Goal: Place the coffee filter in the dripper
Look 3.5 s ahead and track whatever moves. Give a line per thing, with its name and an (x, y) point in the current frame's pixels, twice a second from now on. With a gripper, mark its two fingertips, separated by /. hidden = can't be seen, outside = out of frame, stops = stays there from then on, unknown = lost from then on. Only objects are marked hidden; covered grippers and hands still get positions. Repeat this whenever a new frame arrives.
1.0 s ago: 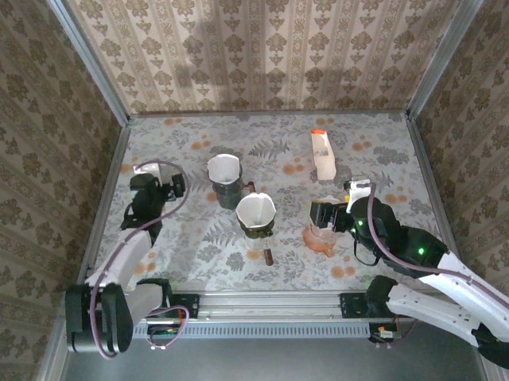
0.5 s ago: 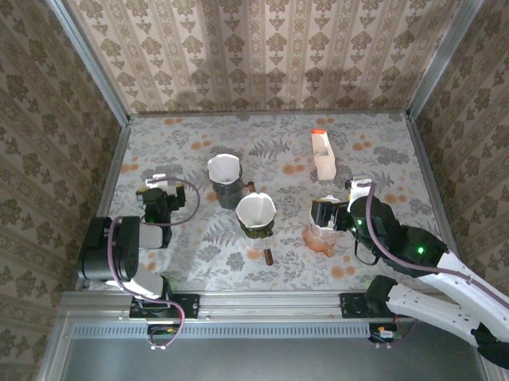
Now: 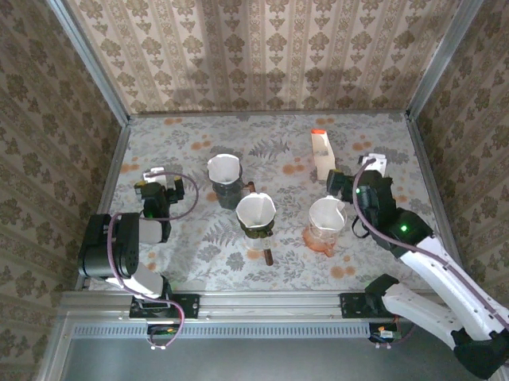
robot's right gripper: (337, 171)/(371, 176) (352, 174)/(382, 177) (347, 173)/(375, 175) stops

